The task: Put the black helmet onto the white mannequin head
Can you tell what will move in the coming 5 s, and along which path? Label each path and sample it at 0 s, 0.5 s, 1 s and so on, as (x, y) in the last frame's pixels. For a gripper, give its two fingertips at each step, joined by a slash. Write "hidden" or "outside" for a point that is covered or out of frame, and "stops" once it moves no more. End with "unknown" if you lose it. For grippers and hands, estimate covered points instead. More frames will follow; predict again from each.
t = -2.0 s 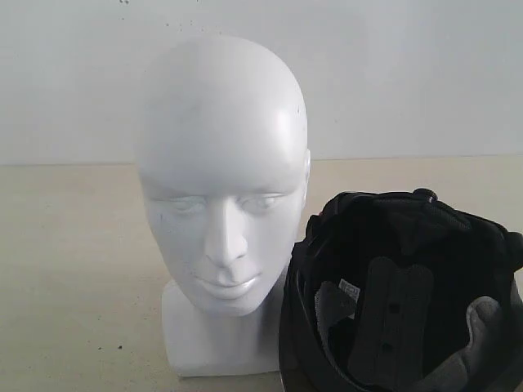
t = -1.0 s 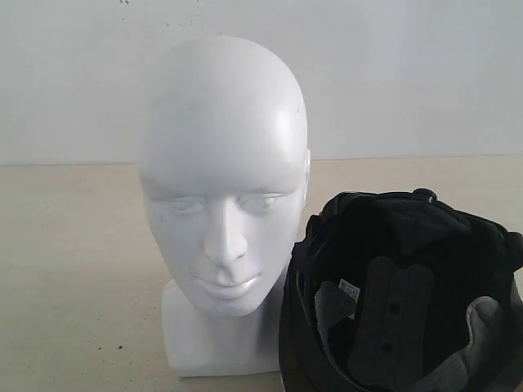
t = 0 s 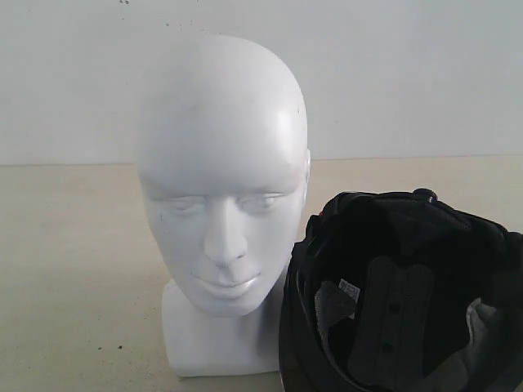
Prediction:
black helmet with tinted visor: (404, 304) (404, 304) (422, 302) (457, 298) (478, 296) (468, 296) (473, 297) (474, 297) (476, 297) (480, 297) (496, 232)
right gripper: (484, 284)/(494, 304) (464, 262)/(477, 302) (472, 268)/(490, 309) (498, 265)/(516, 307) outside outside (384, 299)/(425, 278) (351, 321)/(405, 301) (362, 325)/(405, 309) (368, 326)/(401, 314) outside

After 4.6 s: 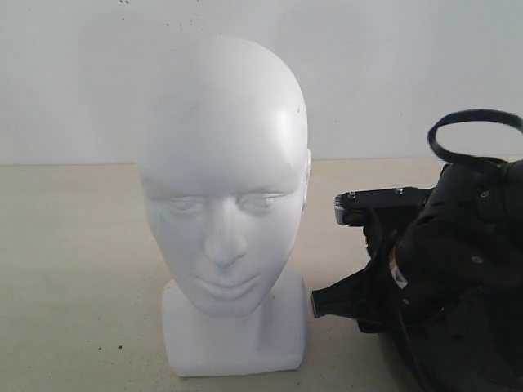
black helmet with tinted visor: (480, 297) (499, 216) (511, 167) hidden hidden hidden (161, 1) (154, 4) (154, 8) (159, 18) (161, 24)
right gripper: (369, 327)/(400, 314) outside outside outside outside outside (239, 0)/(247, 0) (229, 0)/(237, 0) (229, 2)/(237, 0) (230, 14)/(238, 0) (233, 19)/(241, 1)

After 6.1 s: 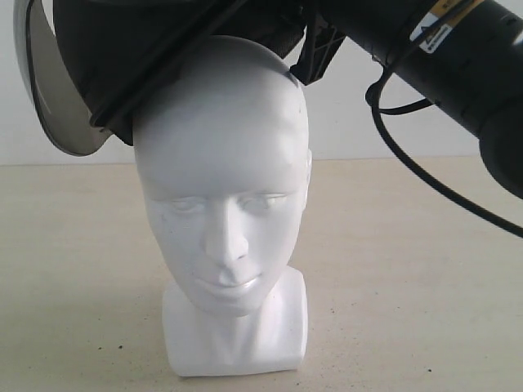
black helmet with tinted visor: (165, 34) (165, 34) (165, 34) (165, 34) (167, 35) (169, 36) (172, 35) (175, 34) (179, 34) (182, 34) (185, 36)
right gripper: (239, 24)/(247, 4) (239, 24)/(247, 4) (239, 24)/(247, 4) (239, 24)/(247, 4) (246, 24)/(254, 3) (255, 23)/(262, 3) (262, 24)/(269, 3) (270, 25)/(277, 5) (279, 27)/(286, 7) (285, 29)/(292, 8) (290, 31)/(296, 11)
left gripper: outside outside outside outside outside (110, 24)/(110, 4) (112, 23)/(112, 3) (114, 21)/(114, 2) (117, 19)/(117, 1) (120, 18)/(120, 0) (121, 17)/(121, 0)

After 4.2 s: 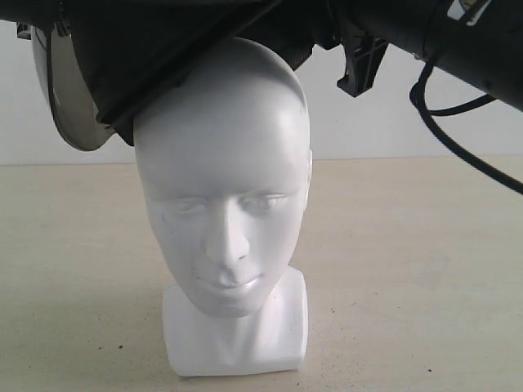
black helmet with tinted visor: (181, 34) (183, 34) (186, 37) (189, 43) (192, 46) (196, 50) (201, 53) (203, 56) (205, 58) (193, 91) (193, 91)
right gripper: (282, 28)/(288, 7) (288, 29)/(294, 9) (291, 33)/(297, 12) (299, 37)/(305, 17) (306, 43)/(312, 22) (310, 49)/(316, 29) (315, 57)/(320, 36) (319, 65)/(325, 42) (323, 74)/(329, 48) (378, 88)/(337, 8) outside
left gripper: (119, 18)/(119, 0) (121, 18)/(121, 0) (121, 16)/(121, 0) (119, 9)/(119, 0) (121, 5)/(121, 0) outside outside outside outside (134, 0)/(134, 0) (131, 0)/(131, 0)

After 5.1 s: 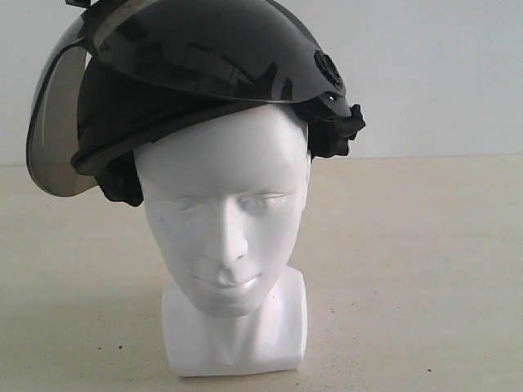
right gripper: outside (423, 24)/(428, 4) (358, 4)/(361, 1) (329, 21)/(332, 0) (318, 46)/(303, 17) (317, 55)/(299, 24) (332, 56)/(324, 18) (340, 52)/(332, 3) (392, 31)/(395, 0) (362, 16)/(364, 0) (328, 37)/(304, 3)
left gripper: (131, 0)/(131, 0) outside outside outside outside outside (155, 0)/(151, 0) outside (102, 106)/(102, 86) (122, 129)/(122, 109) (127, 115)/(129, 96)

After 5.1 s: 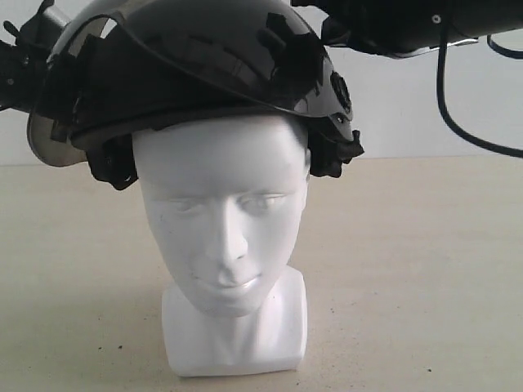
black helmet with tinted visor: (196, 88) (201, 88) (206, 95) (208, 105) (209, 107) (208, 115) (209, 135) (206, 144) (203, 152) stops
right gripper: (322, 42)/(292, 3) (313, 25)/(307, 0) (316, 30)/(314, 3) (309, 29)/(311, 7) (278, 5)/(279, 0) (274, 38)/(271, 12) (282, 77)/(279, 54) (285, 108)/(281, 51) (298, 127)/(297, 22) (280, 117)/(270, 7) (217, 129)/(180, 11)
left gripper: (127, 110)/(129, 91) (126, 41)/(127, 27) (144, 12)/(145, 0) (149, 16)/(153, 1) (110, 34)/(118, 7) (143, 48)/(149, 20) (144, 104)/(149, 74) (131, 142)/(139, 110) (111, 143)/(119, 104) (83, 131)/(93, 89) (82, 139)/(90, 109)

